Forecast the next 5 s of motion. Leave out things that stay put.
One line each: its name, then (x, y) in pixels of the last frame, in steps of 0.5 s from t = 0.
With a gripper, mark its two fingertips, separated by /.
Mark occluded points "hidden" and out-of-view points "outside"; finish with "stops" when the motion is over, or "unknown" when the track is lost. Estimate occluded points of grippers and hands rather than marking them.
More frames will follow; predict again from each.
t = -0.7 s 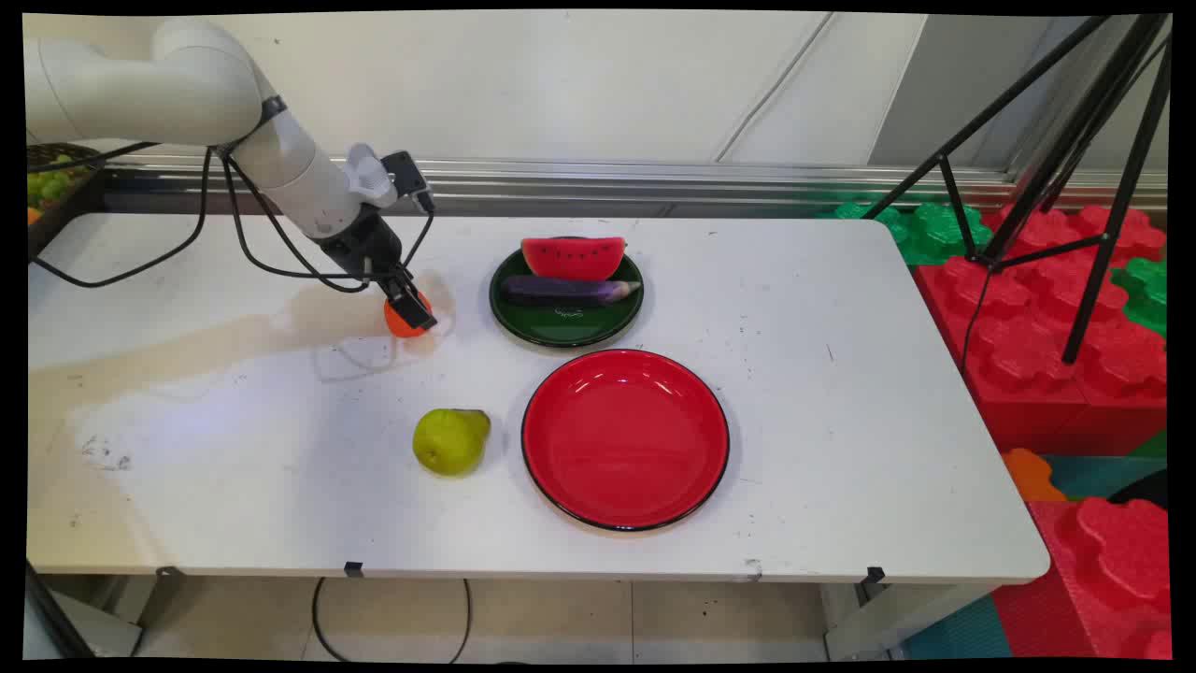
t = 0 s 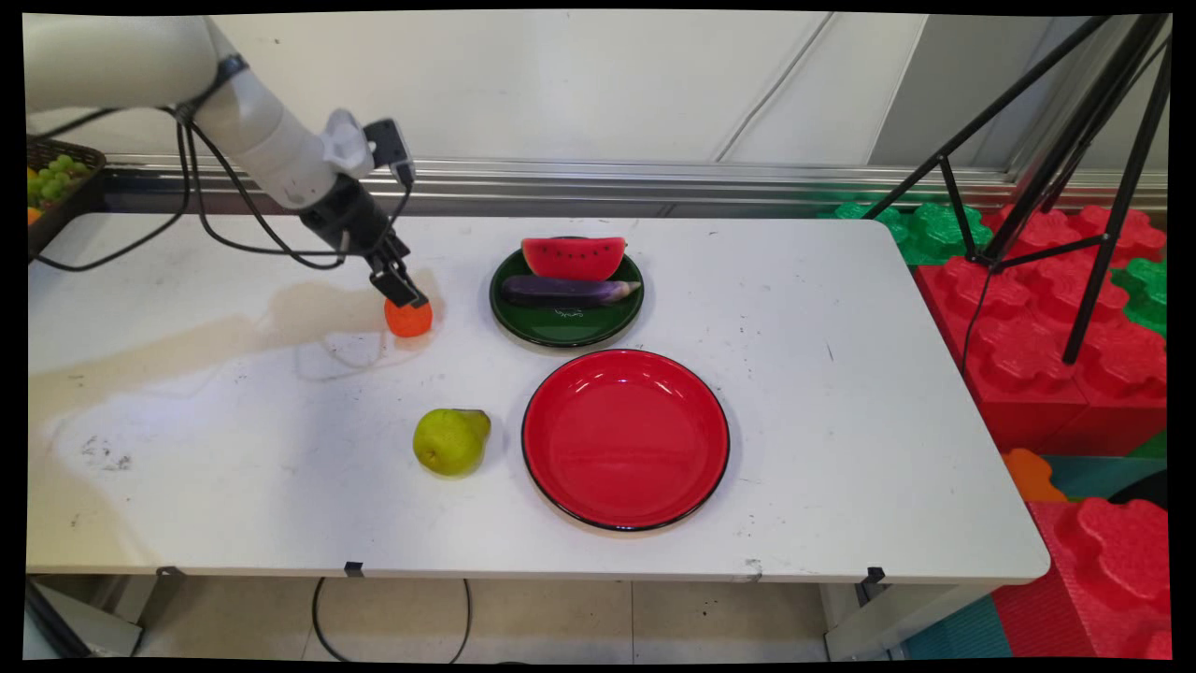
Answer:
purple eggplant: (568, 290) (568, 290) (568, 290) (568, 290) (568, 290) (568, 290) (568, 290) (568, 297) (566, 278) (549, 231) (497, 207)
black robot gripper: (413, 307)/(392, 286) (447, 293)/(428, 274) (482, 280)/(464, 261) (508, 286)/(494, 261) (530, 304)/(520, 270) (552, 322)/(546, 279) (561, 335)/(555, 284) (559, 314)/(557, 289) (557, 294)/(554, 272) (541, 252)/(536, 229) (490, 232)/(484, 207)

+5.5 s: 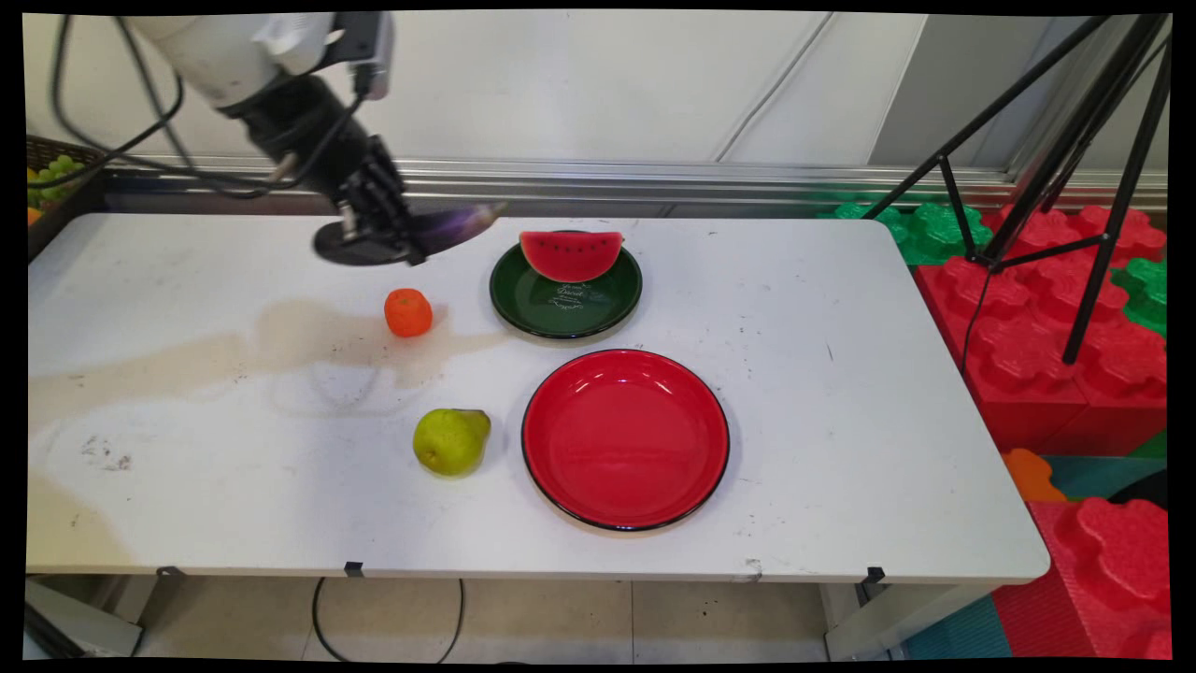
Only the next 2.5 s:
purple eggplant: (402, 236) (349, 283) (351, 323) (363, 345) (381, 357) (394, 366)
black robot gripper: (394, 262)/(392, 236) (343, 309)/(343, 281) (345, 346)/(345, 318) (358, 367)/(357, 339) (376, 377)/(374, 350) (391, 385)/(387, 359)

